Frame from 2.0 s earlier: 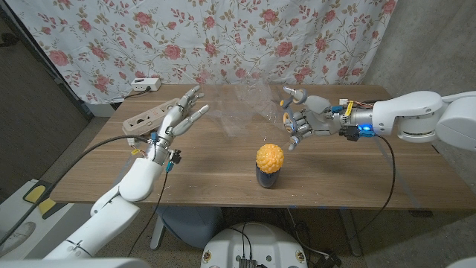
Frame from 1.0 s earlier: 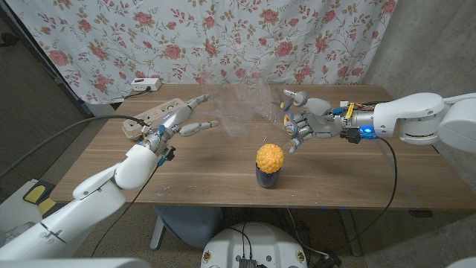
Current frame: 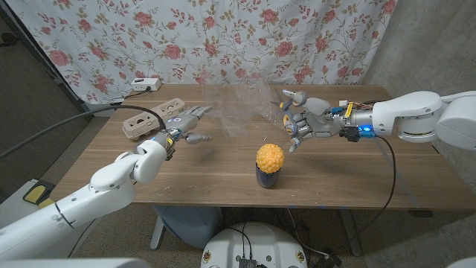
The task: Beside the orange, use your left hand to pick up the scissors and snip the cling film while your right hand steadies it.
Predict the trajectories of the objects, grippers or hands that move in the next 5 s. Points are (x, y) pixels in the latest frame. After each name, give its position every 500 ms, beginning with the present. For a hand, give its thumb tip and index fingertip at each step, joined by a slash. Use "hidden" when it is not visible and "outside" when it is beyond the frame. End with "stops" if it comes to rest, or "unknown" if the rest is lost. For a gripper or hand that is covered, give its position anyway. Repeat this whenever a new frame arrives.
left robot hand: (210, 138)/(211, 107) (210, 141)/(216, 110) (216, 142)/(222, 112) (219, 141)/(223, 111) (219, 139)/(224, 110) (221, 137)/(225, 110) (222, 135)/(225, 109) (224, 134)/(227, 108) (224, 133)/(227, 110) (222, 131)/(225, 115) (220, 130)/(223, 121)

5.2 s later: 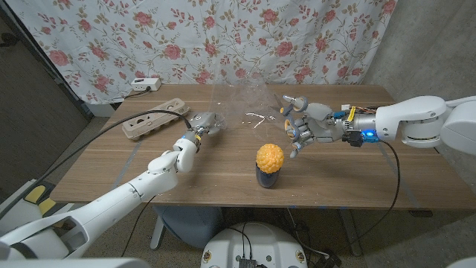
clear cling film: (245, 103) (244, 103) (245, 100) (245, 95) (247, 91) (250, 88) (251, 87) (254, 88) (260, 89) stops
left robot hand: (219, 129)/(222, 123) (221, 123)/(224, 119) (224, 117)/(227, 112) (228, 108)/(230, 103) (232, 101)/(234, 94) (237, 95)/(239, 89) (238, 95)/(241, 89) (246, 96)/(248, 91) (259, 99)/(259, 93) stops
right robot hand: (283, 97)/(286, 126) (281, 99)/(284, 128) (280, 100)/(284, 130) (281, 100)/(284, 130) (282, 100)/(285, 129) (284, 100)/(287, 129) (284, 99)/(286, 128) (286, 98)/(288, 128) (291, 97)/(292, 127) (292, 95)/(295, 122) (289, 97)/(295, 123)

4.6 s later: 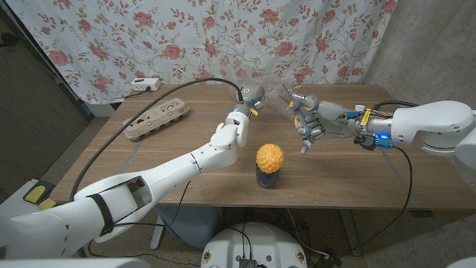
gray and yellow scissors: (295, 111) (294, 112) (292, 114) (290, 115) (291, 117) (291, 115) (286, 114) (285, 115) (285, 112) (283, 113) (280, 114)
right robot hand: (292, 95)/(296, 121) (289, 98)/(295, 123) (286, 100)/(294, 125) (284, 102)/(293, 126) (283, 103)/(292, 127) (284, 102)/(293, 126) (278, 102)/(288, 124) (275, 103)/(287, 124) (276, 101)/(287, 122) (272, 102)/(284, 122) (268, 104)/(282, 124)

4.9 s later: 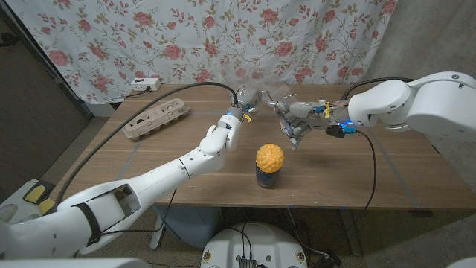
gray and yellow scissors: (280, 114) (282, 115) (285, 116) (286, 116) (285, 117) (286, 117) (288, 119) (289, 117) (290, 115) stops
right robot hand: (268, 103)/(282, 124) (268, 105)/(284, 125) (269, 106)/(287, 126) (272, 107)/(288, 127) (273, 108)/(288, 127) (275, 110)/(289, 128) (277, 119)/(291, 129) (281, 122)/(294, 128) (281, 121)/(295, 127) stops

